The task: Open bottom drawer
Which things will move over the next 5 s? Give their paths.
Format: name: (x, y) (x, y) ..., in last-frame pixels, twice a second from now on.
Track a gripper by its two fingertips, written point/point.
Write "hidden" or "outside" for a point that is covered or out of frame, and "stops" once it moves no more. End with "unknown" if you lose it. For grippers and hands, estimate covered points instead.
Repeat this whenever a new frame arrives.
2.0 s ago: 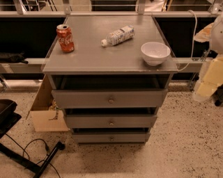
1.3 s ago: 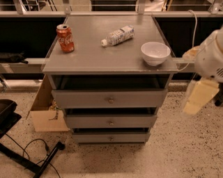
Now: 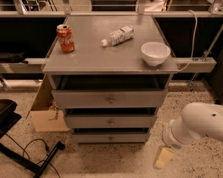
robot gripper with yellow fingers: (157, 167)/(160, 123) (154, 169)/(157, 126) (146, 173)/(147, 136) (140, 167)/(139, 136) (138, 165)/(137, 136) (135, 165)/(134, 136) (131, 161)/(131, 135) (126, 157)/(127, 133) (124, 153)/(125, 132) (123, 148)/(124, 133) (124, 145)/(124, 139)

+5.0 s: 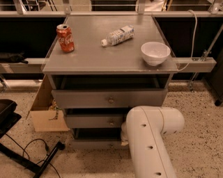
gray drawer with round knob: (111, 140) (111, 141) (111, 141) (111, 141) (111, 142) (111, 143) (111, 143) (111, 143) (111, 143) (111, 143) (111, 145)
robot gripper with yellow fingers: (124, 145)/(124, 139) (124, 147)/(124, 141) (125, 147)/(125, 142) (125, 148)/(126, 143) (125, 149)/(126, 144) (126, 150)/(126, 145) (126, 151)/(126, 145) (126, 158)/(126, 142) (126, 161)/(126, 141) (126, 164)/(126, 144) (126, 163)/(126, 151)

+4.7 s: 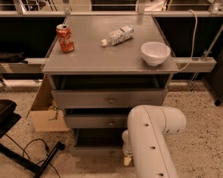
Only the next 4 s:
robot gripper with yellow fingers: (126, 165)/(126, 147) (127, 161)/(127, 152) (127, 161)/(127, 155) (128, 162)/(128, 156) (128, 162)/(128, 156) (128, 162)/(128, 157) (128, 164)/(128, 156) (128, 168)/(128, 154) (131, 176)/(131, 151)

